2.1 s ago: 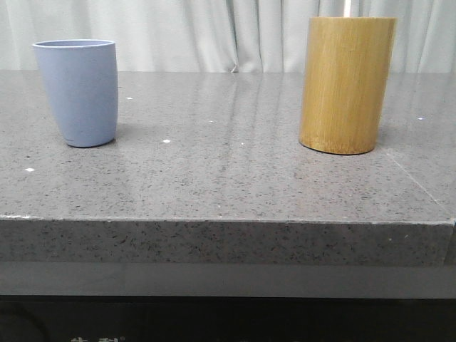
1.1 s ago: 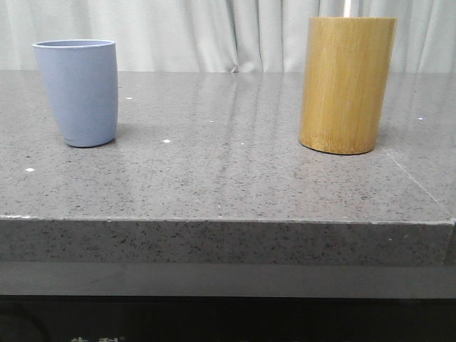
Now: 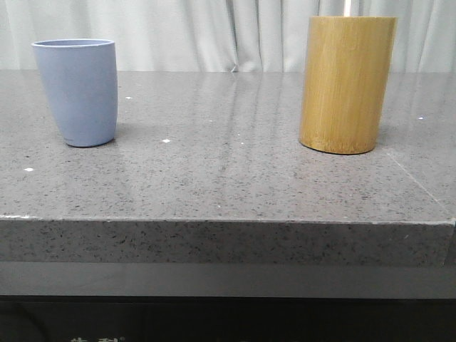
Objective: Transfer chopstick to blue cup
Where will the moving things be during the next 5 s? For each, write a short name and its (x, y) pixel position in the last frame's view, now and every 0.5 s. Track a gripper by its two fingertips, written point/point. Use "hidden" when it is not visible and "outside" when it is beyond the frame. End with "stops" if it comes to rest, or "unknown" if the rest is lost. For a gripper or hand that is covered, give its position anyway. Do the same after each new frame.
blue cup: (81, 93) (81, 93) (81, 93) (81, 93) (81, 93) (75, 93) (119, 59) (222, 78) (235, 90) stops
black gripper: outside outside outside outside (81, 70)/(135, 73) (97, 75)/(119, 77) (142, 42)/(158, 43) (248, 60)/(264, 61) (262, 69)/(282, 71) outside outside

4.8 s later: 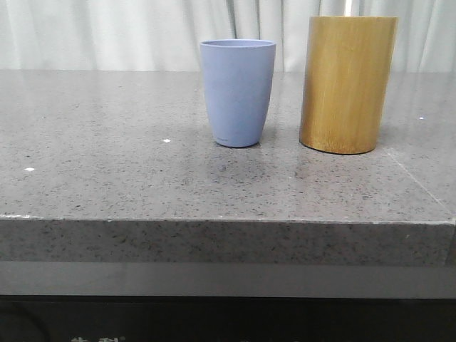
pink chopstick: (346, 41) (346, 41) (346, 41) (346, 41) (347, 38) (356, 12) hidden (238, 23) (223, 36) (217, 40) (217, 40)

